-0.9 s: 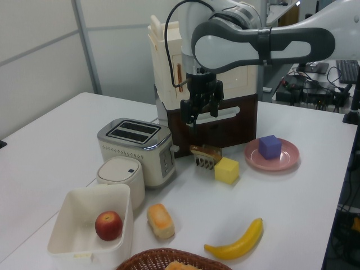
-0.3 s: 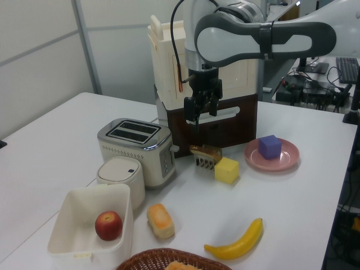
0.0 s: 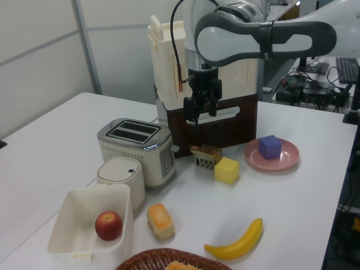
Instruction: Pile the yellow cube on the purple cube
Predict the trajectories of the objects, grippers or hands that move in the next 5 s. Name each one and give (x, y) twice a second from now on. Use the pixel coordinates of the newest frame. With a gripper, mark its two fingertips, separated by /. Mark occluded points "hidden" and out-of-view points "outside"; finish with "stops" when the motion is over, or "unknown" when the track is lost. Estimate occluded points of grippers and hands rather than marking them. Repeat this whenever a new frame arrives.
yellow cube: (227, 170) (227, 170) (227, 170) (227, 170) (227, 170) (227, 170) (227, 170) (227, 170) (228, 169) (224, 156) (217, 140)
gripper: (212, 116)/(195, 130) (218, 120)/(201, 134) (240, 131)/(224, 146) (242, 142)/(228, 160) (237, 146)/(224, 163) (236, 150)/(220, 164) (236, 154)/(222, 168) (236, 157)/(222, 172) (233, 164)/(225, 172) (229, 151)/(221, 160) (222, 134)/(213, 143)

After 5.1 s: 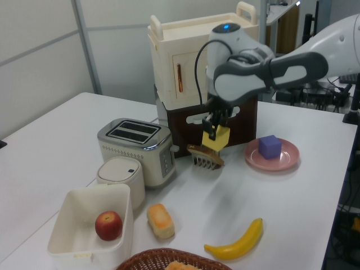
yellow cube: (216, 137) (245, 122) (262, 120) (273, 125) (275, 130) (274, 132) stops
gripper: (222, 131)/(213, 139) (252, 115)/(242, 121) (270, 115)/(259, 120) (282, 120)/(270, 125) (282, 127)/(271, 131) (282, 129)/(270, 133) (281, 128)/(269, 132) (281, 128)/(268, 134) (282, 125)/(262, 133) (277, 100)/(256, 108) (232, 98)/(213, 110)

